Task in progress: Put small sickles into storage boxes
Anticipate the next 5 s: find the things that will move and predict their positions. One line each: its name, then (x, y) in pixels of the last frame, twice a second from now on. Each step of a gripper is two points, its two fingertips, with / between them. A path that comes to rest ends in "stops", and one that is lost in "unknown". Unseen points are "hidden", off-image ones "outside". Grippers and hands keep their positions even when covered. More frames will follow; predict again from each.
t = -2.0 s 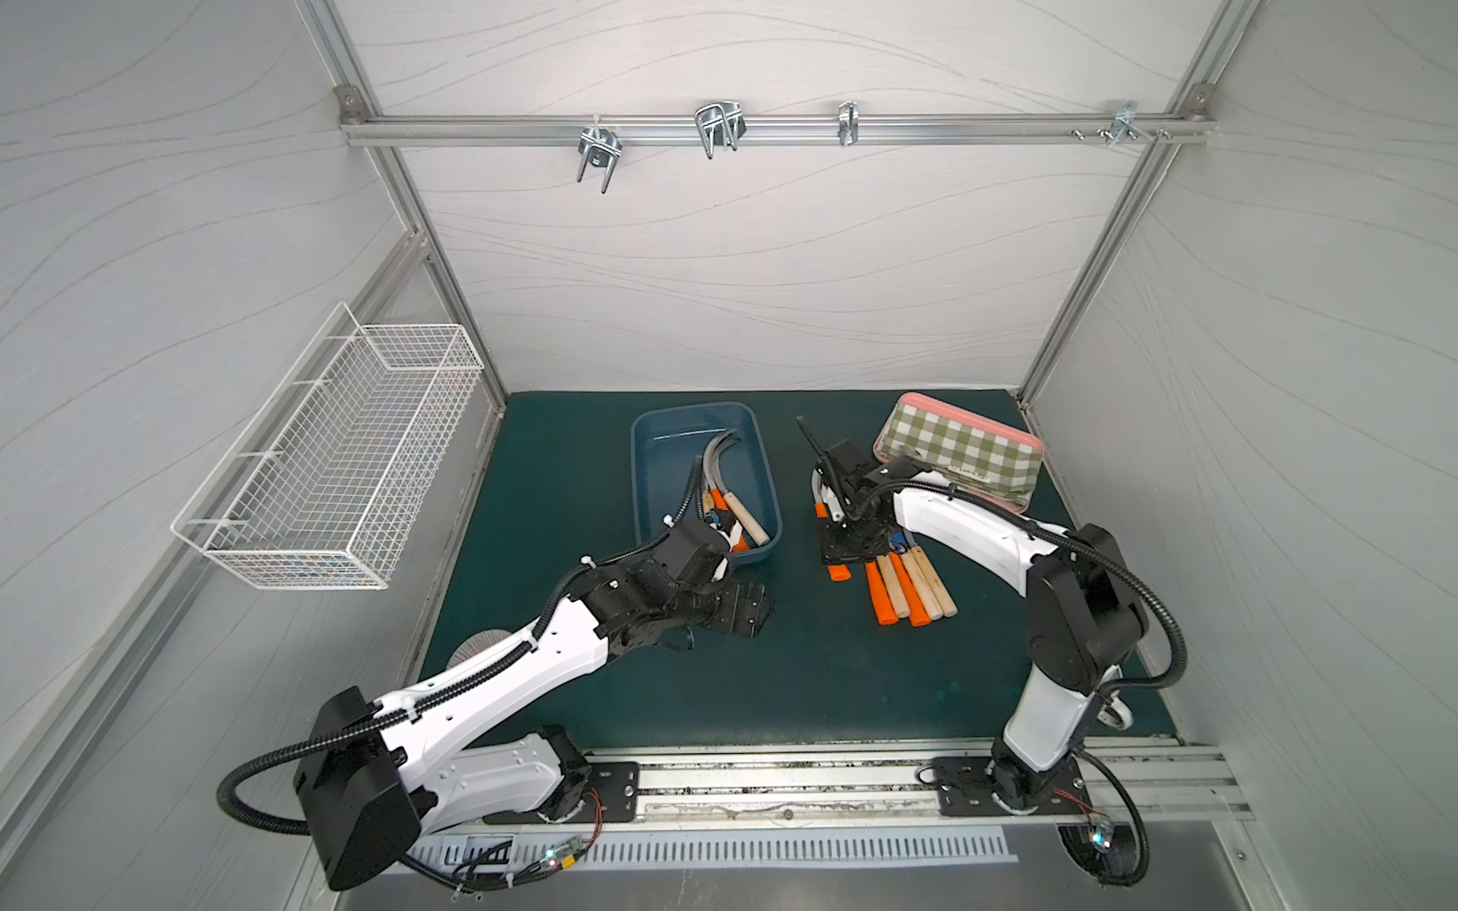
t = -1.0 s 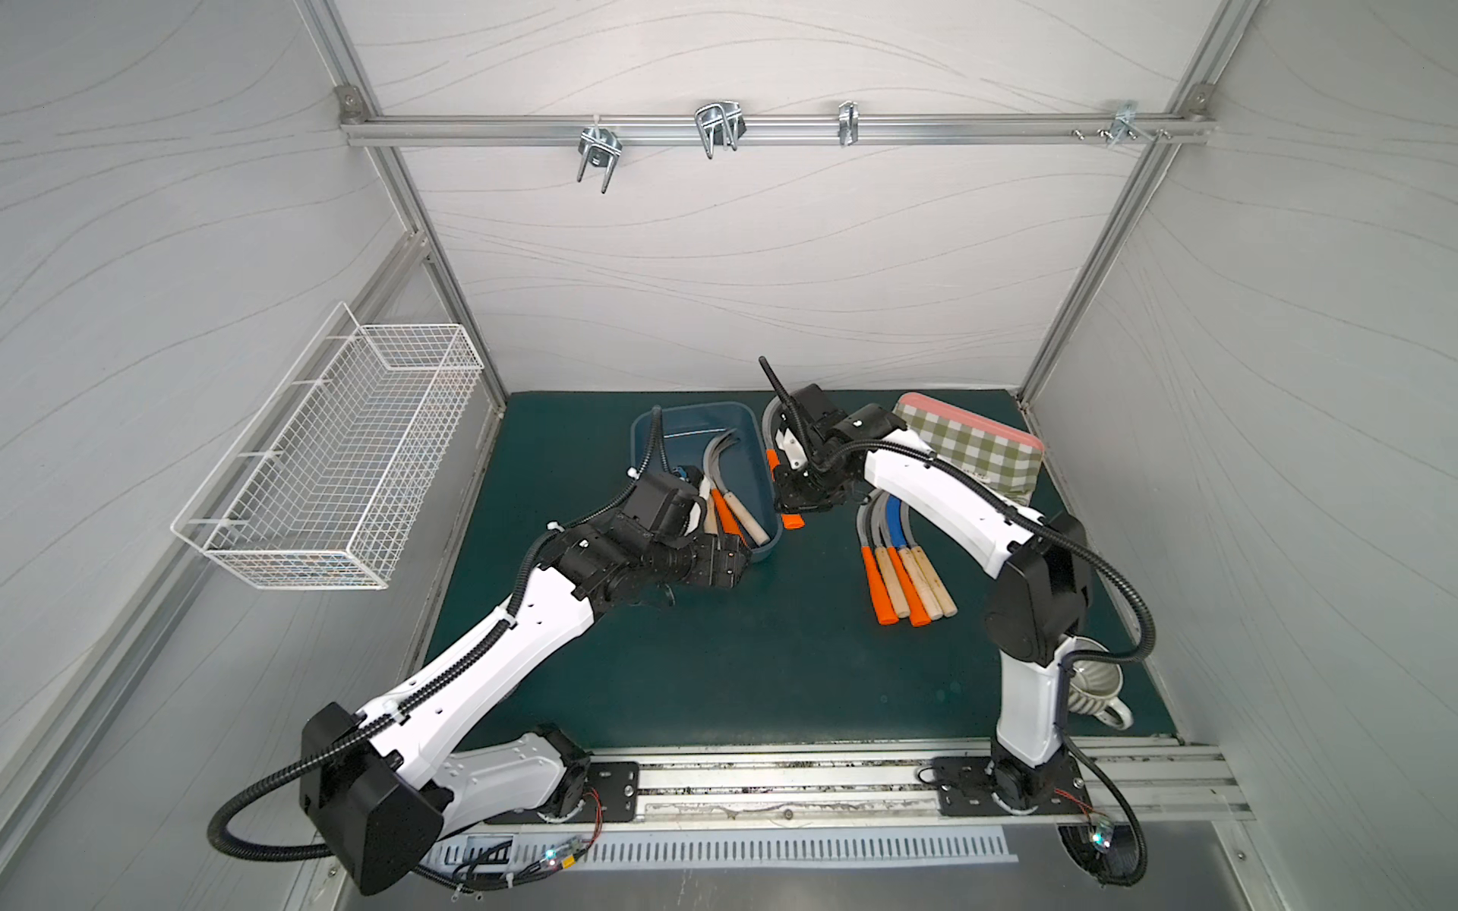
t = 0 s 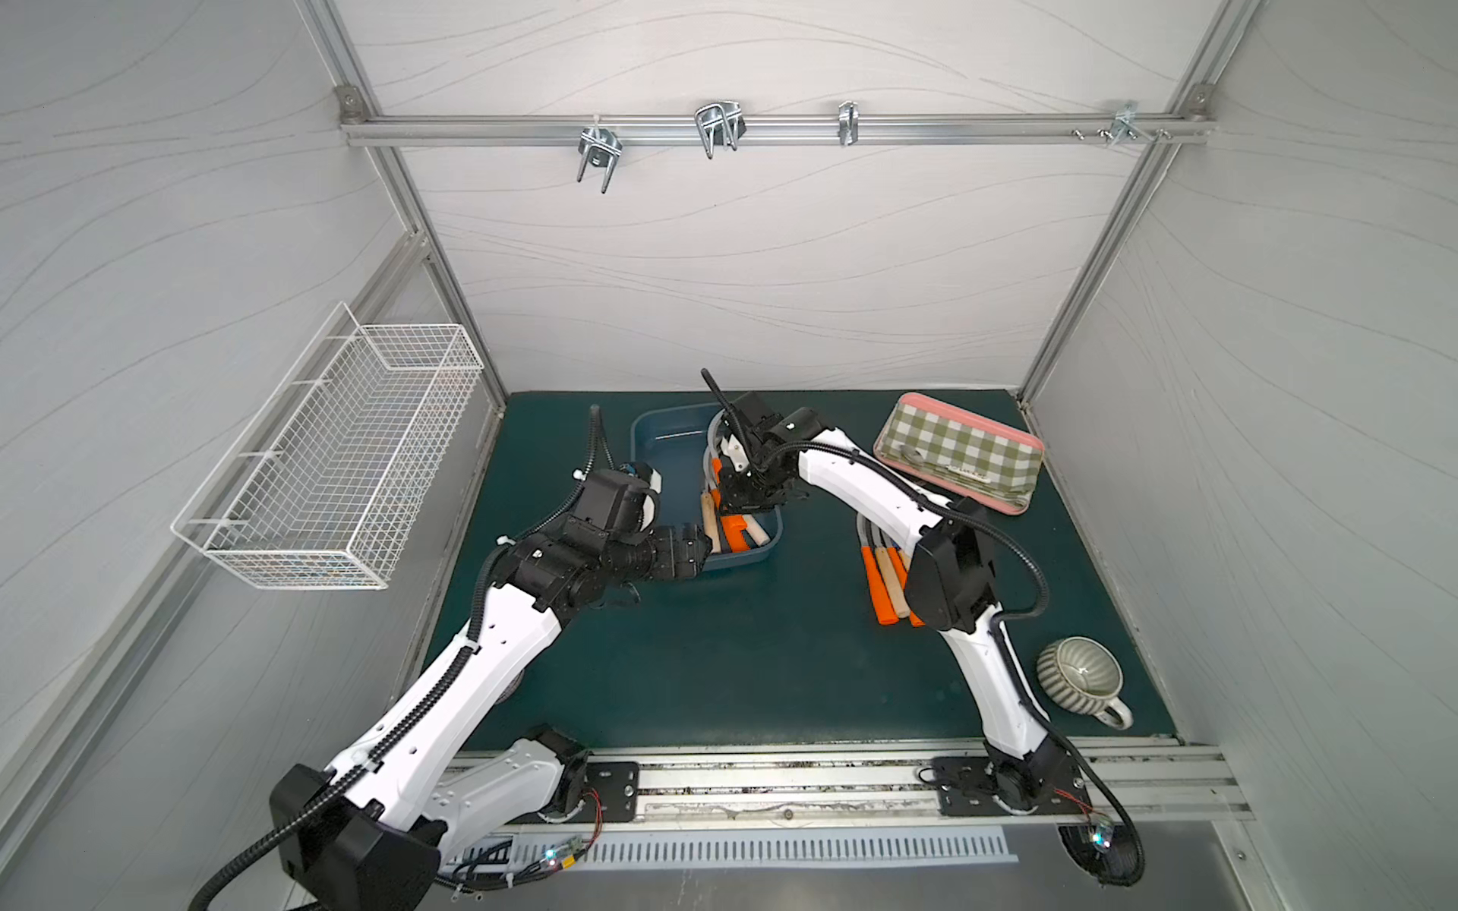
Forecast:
orange-handled sickle: (722, 476) (708, 487) (697, 490) stops
left gripper: (699, 576)/(704, 533) (691, 583)/(695, 543) (688, 589)/(693, 548) (689, 587)/(693, 546) (705, 591)/(708, 550) (736, 609)/(737, 569) (776, 612)/(773, 578) (819, 606)/(814, 577) (859, 600)/(855, 575) (887, 595)/(873, 577) (890, 597)/(866, 591)
right gripper: (720, 510)/(738, 508) (702, 524)/(720, 522) (689, 528)/(711, 527) (685, 517)/(715, 519) (709, 512)/(745, 516) (780, 544)/(817, 549) (854, 587)/(890, 595) (894, 623)/(927, 638) (928, 656)/(956, 677) (945, 670)/(972, 698) (957, 679)/(984, 707)

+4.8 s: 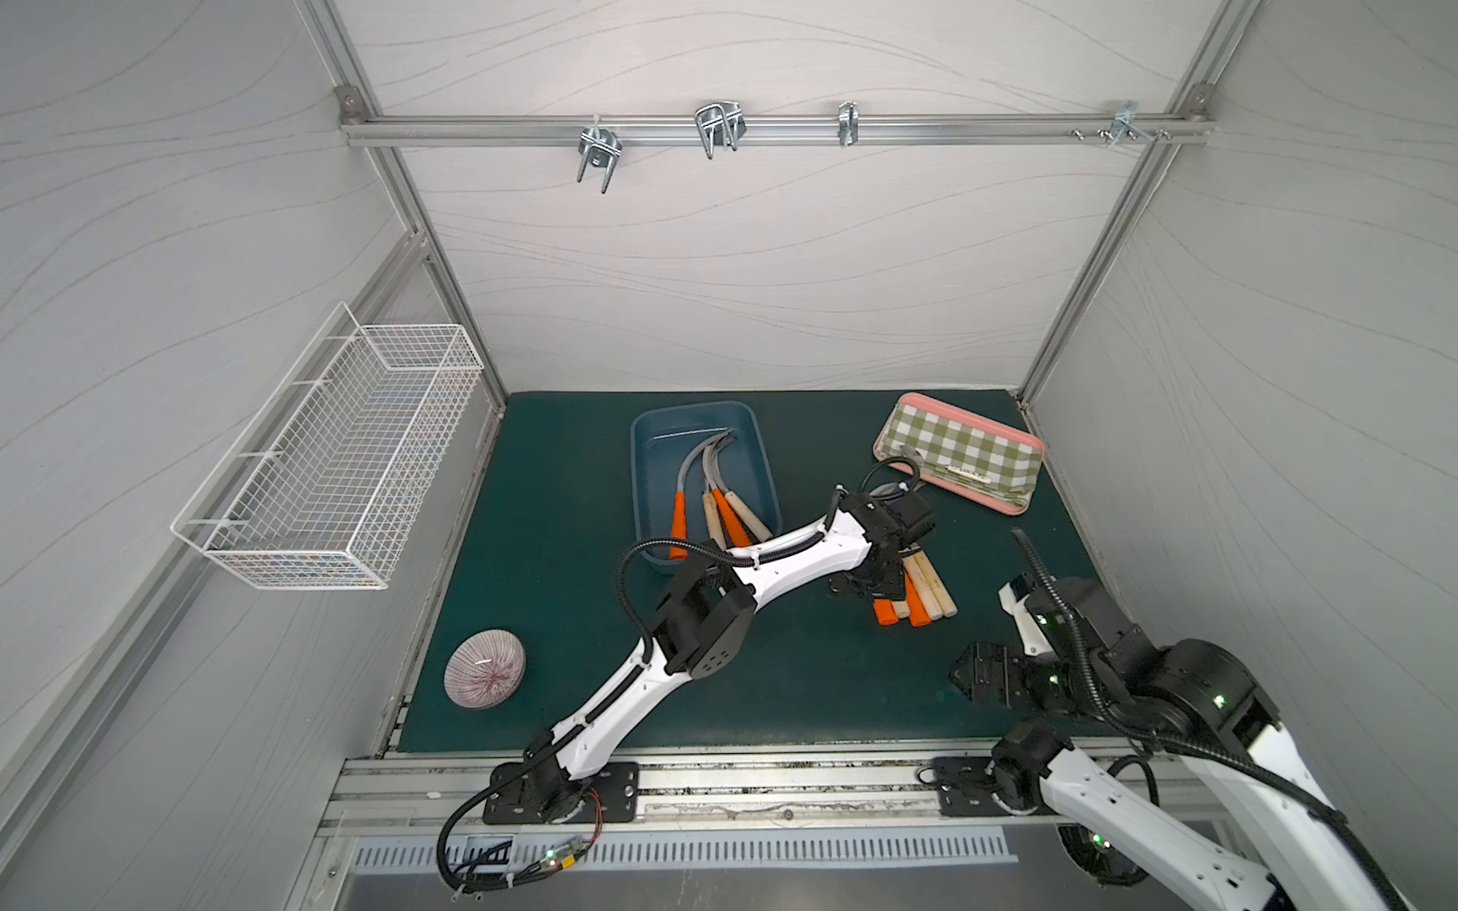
orange-handled sickle: (875, 556) (870, 556) (866, 554) (862, 553) (857, 552) (851, 550) (845, 547) (844, 547) (837, 544) (832, 531) (827, 518)
left gripper: (893, 597)/(868, 588) (884, 599)/(863, 597) (878, 598)/(858, 595) (870, 597)/(852, 594) (861, 598)/(842, 594) (850, 599)/(832, 594) (838, 601)/(820, 590) (837, 601)/(816, 590) (828, 599)/(810, 588) (823, 588)/(804, 577) (818, 576)/(798, 567)
right gripper: (952, 676)/(980, 704) (966, 683)/(993, 713) (967, 685)/(995, 714) (967, 684)/(995, 714) (963, 678)/(990, 709) (959, 672)/(986, 703) (957, 670)/(984, 701) (956, 670)/(983, 701) (951, 668)/(978, 699) (943, 658)/(970, 689) (935, 648)/(962, 678)

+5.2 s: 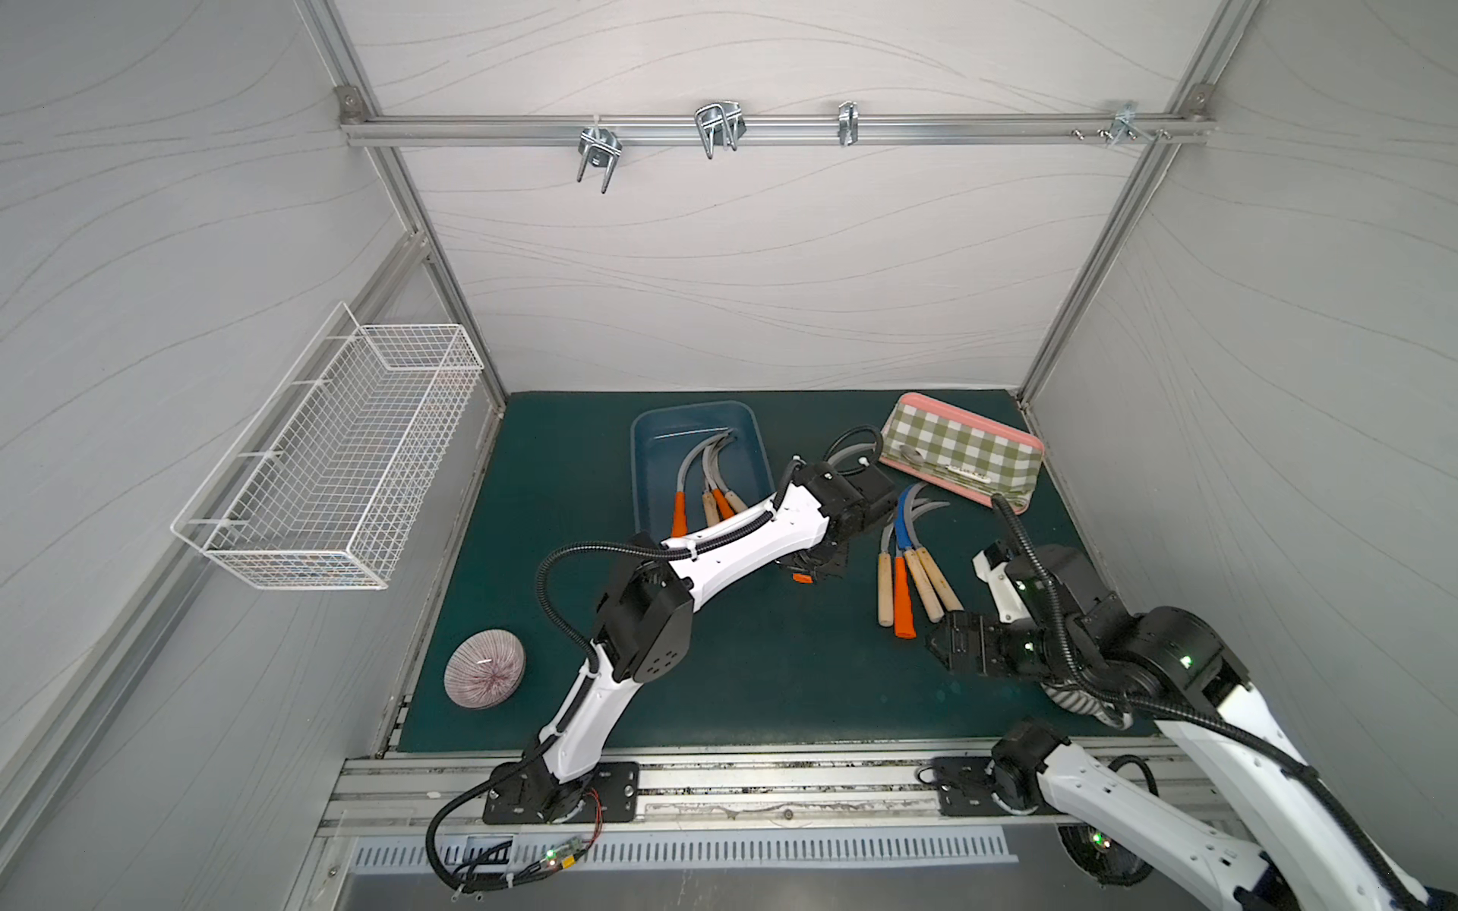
orange-handled sickle: (825, 512) (780, 504) (735, 496) (690, 487) (677, 481) (672, 490) stops
left gripper: (816, 572)/(795, 563) (775, 560)/(753, 553) (734, 549)/(712, 543) (693, 537)/(670, 533) (681, 524)/(661, 522) (674, 522)/(654, 519) (693, 514)/(656, 513) (727, 526)/(688, 531) (736, 580)/(720, 560) (732, 623)/(735, 578) (717, 643)/(723, 593)
right gripper: (932, 645)/(959, 674) (896, 623)/(923, 650) (860, 601)/(886, 626) (825, 578)/(850, 601) (811, 572)/(836, 594) (809, 572)/(834, 594) (813, 572)/(839, 596) (831, 572)/(861, 590) (851, 583)/(885, 596) (861, 591)/(897, 599) (866, 595)/(894, 599)

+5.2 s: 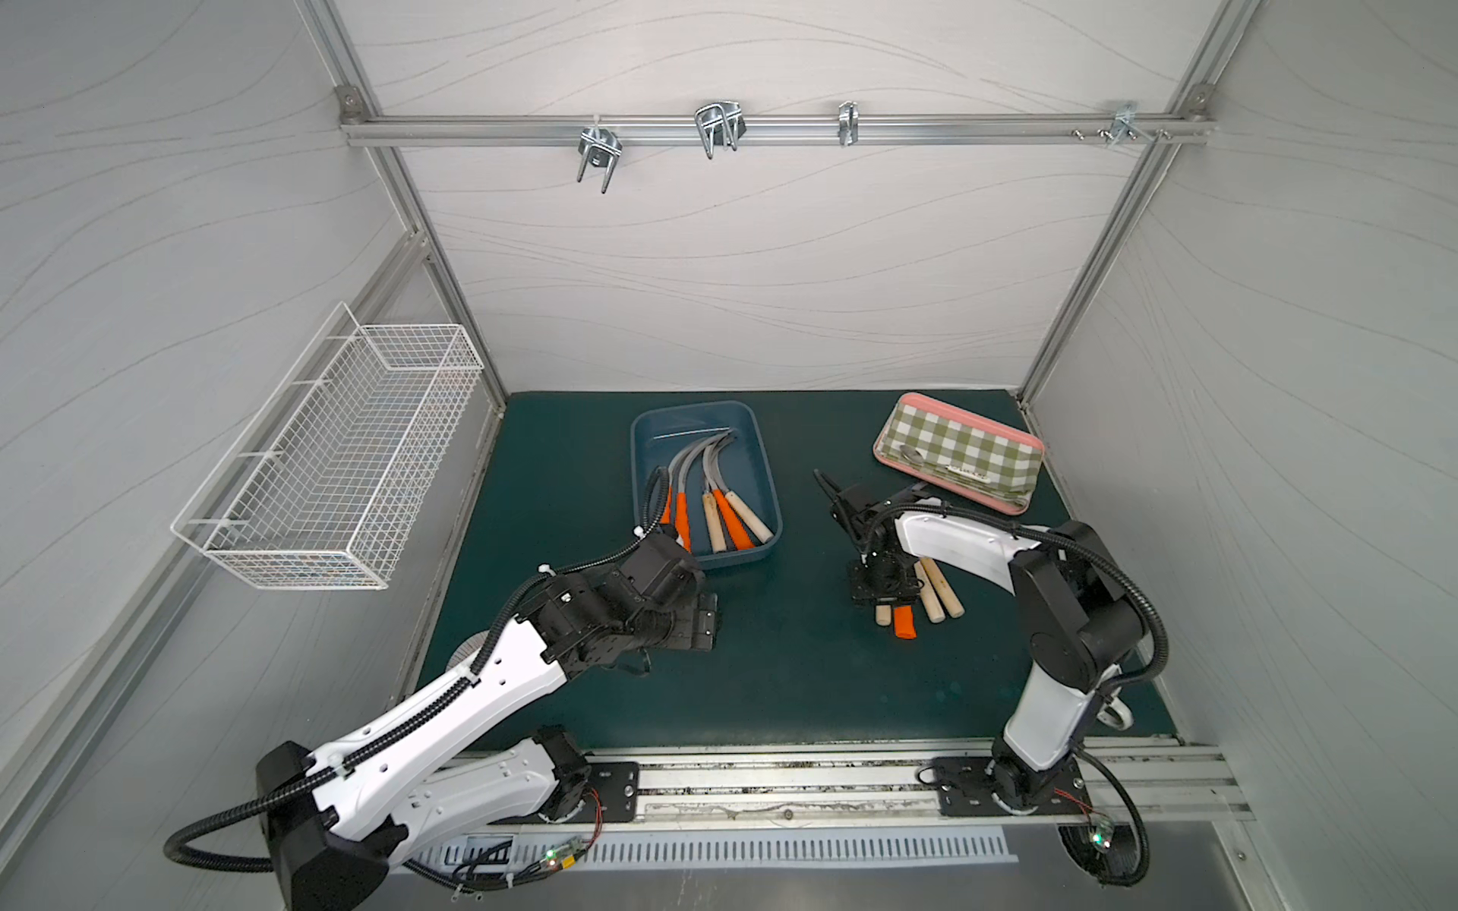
wooden-handled sickle: (884, 558) (873, 553) (863, 546) (847, 519) (813, 483) (773, 475) (736, 480) (713, 488) (702, 490) stops
left gripper: (711, 651)/(718, 599) (714, 651)/(720, 599) (716, 647)/(723, 595) (717, 625)/(723, 573) (699, 594)/(702, 543) (683, 581)/(684, 532) (671, 581)/(671, 533) (671, 592)/(671, 544) (673, 594)/(673, 547) (675, 593)/(675, 545) (687, 590)/(689, 544)
right gripper: (868, 597)/(893, 599) (860, 597)/(880, 597) (852, 594)/(872, 594) (835, 567)/(855, 567) (805, 535)/(826, 535) (770, 525)/(789, 524) (736, 525)/(754, 523) (711, 530)/(729, 528) (696, 532)/(717, 531) (688, 528)/(717, 528) (698, 515)/(732, 518)

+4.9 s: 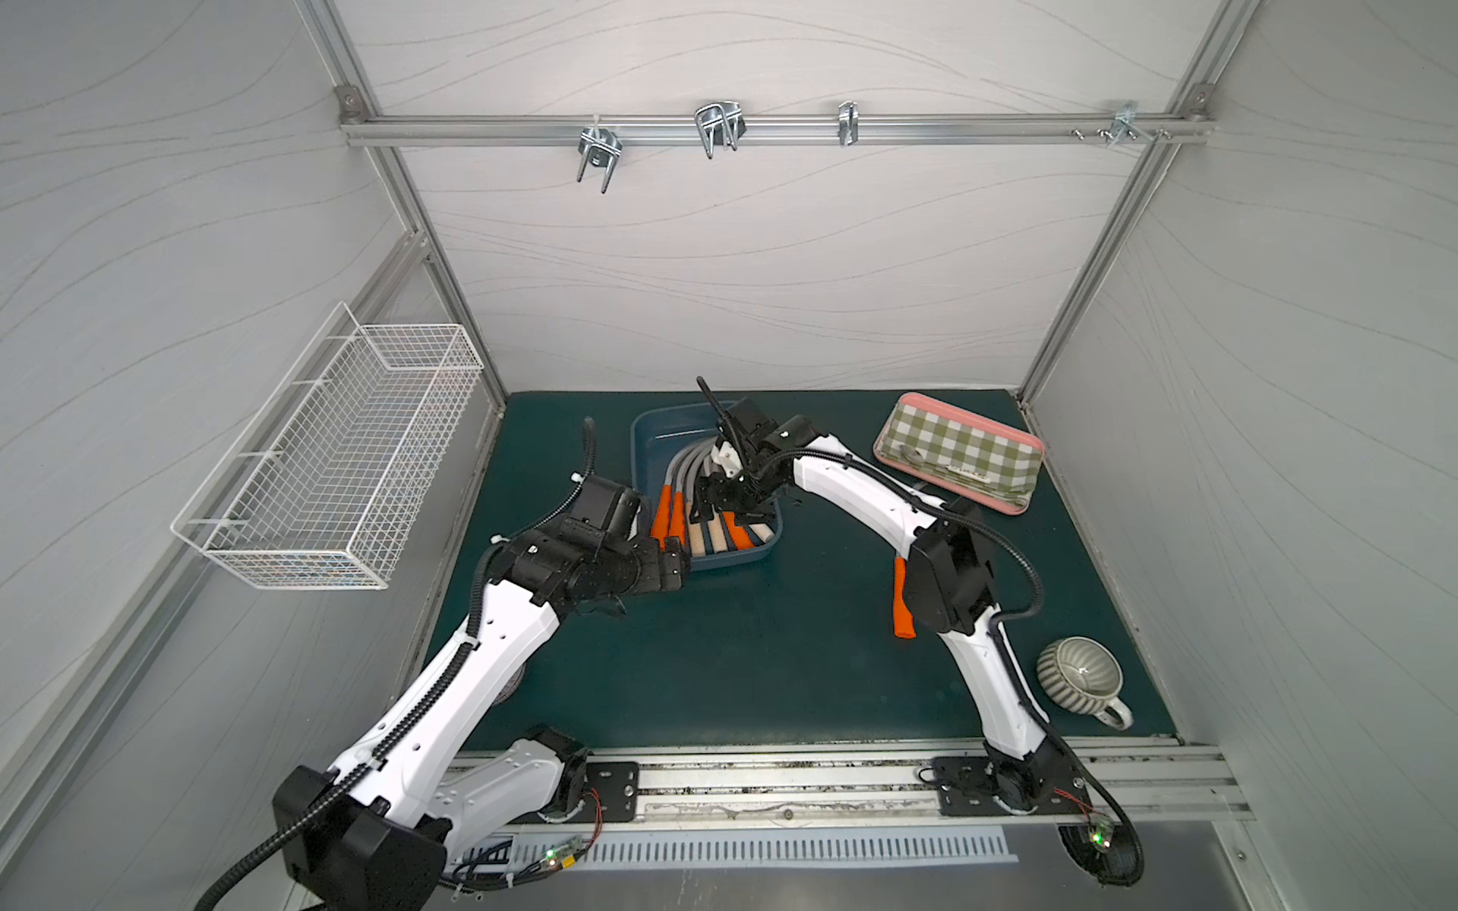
orange-handled sickle: (902, 567) (902, 567) (902, 567) (902, 567) (902, 567) (902, 567) (902, 567) (891, 564) (873, 561) (857, 558) (844, 553)
left gripper: (681, 588)/(684, 542) (710, 601)/(713, 553) (736, 619)/(740, 570) (761, 634)/(767, 585) (784, 648)/(794, 601) (800, 662)/(813, 614) (800, 659)/(812, 611) (793, 662)/(806, 613) (786, 660)/(801, 610) (777, 652)/(790, 602) (764, 644)/(776, 594)
right gripper: (690, 512)/(724, 515) (729, 527)/(764, 531) (771, 549)/(805, 553) (814, 575)/(850, 579) (853, 595)/(890, 601) (883, 609)/(918, 615) (888, 613)/(917, 616) (886, 614)/(908, 614) (871, 611)/(891, 611) (856, 609)/(877, 606) (842, 605)/(863, 603)

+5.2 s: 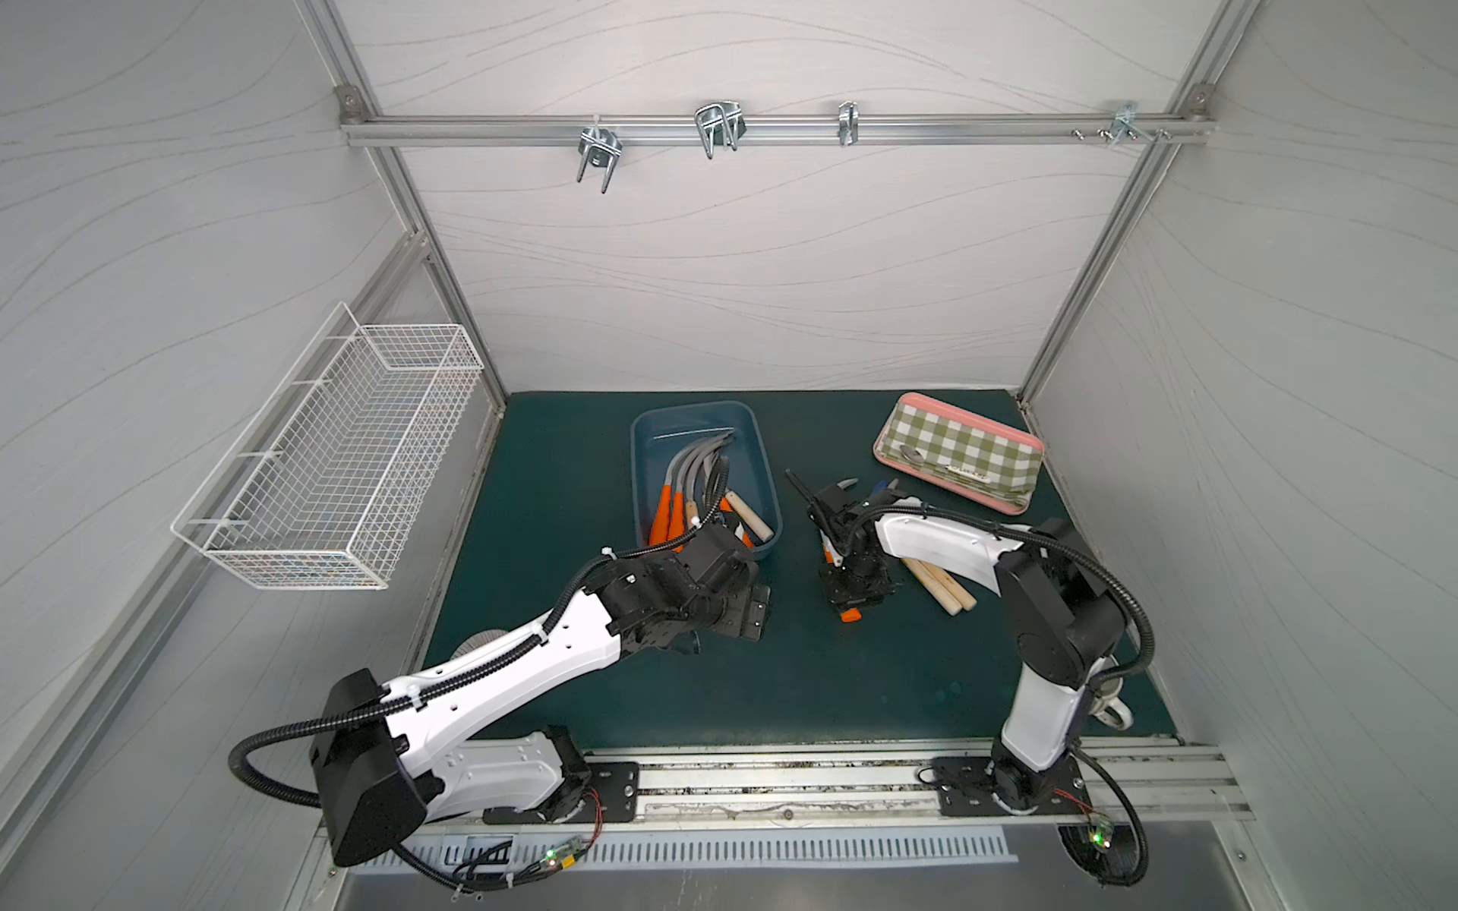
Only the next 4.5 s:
orange-handled sickle: (838, 551) (852, 522) (838, 478) (800, 465) (764, 467) (742, 474) (731, 481) (722, 485) (711, 492) (708, 494)
left gripper: (759, 640)/(770, 590) (759, 619)/(770, 569) (750, 588)/(759, 542) (726, 564)/(731, 519) (706, 554)/(707, 509) stops
right gripper: (836, 604)/(857, 601) (848, 574)/(868, 574) (831, 535)/(852, 535) (795, 522)/(816, 522) (762, 517)/(782, 516) (742, 521)/(762, 518) (731, 528)/(750, 526) (724, 533)/(743, 531) (706, 537)/(727, 535) (708, 528)/(740, 531)

